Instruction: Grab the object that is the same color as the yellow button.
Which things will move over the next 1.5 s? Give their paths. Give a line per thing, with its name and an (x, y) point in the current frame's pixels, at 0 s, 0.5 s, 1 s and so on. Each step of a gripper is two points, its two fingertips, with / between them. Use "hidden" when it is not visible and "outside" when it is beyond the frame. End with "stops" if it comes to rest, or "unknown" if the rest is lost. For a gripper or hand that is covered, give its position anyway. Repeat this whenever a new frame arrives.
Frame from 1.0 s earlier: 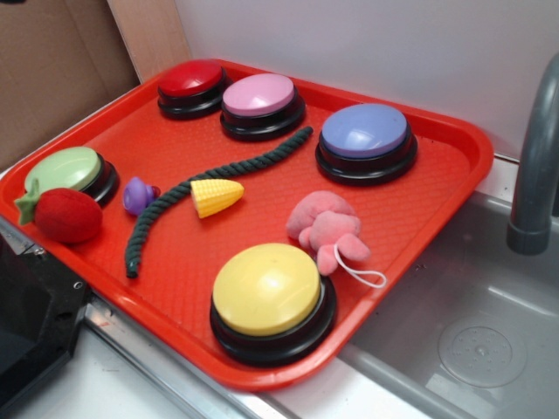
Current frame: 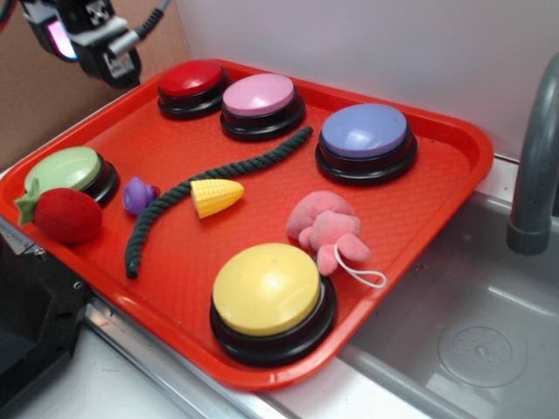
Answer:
robot's right gripper: (88, 75)/(127, 95) (155, 133)/(194, 163) (193, 185)/(232, 219) (207, 203)/(242, 238)

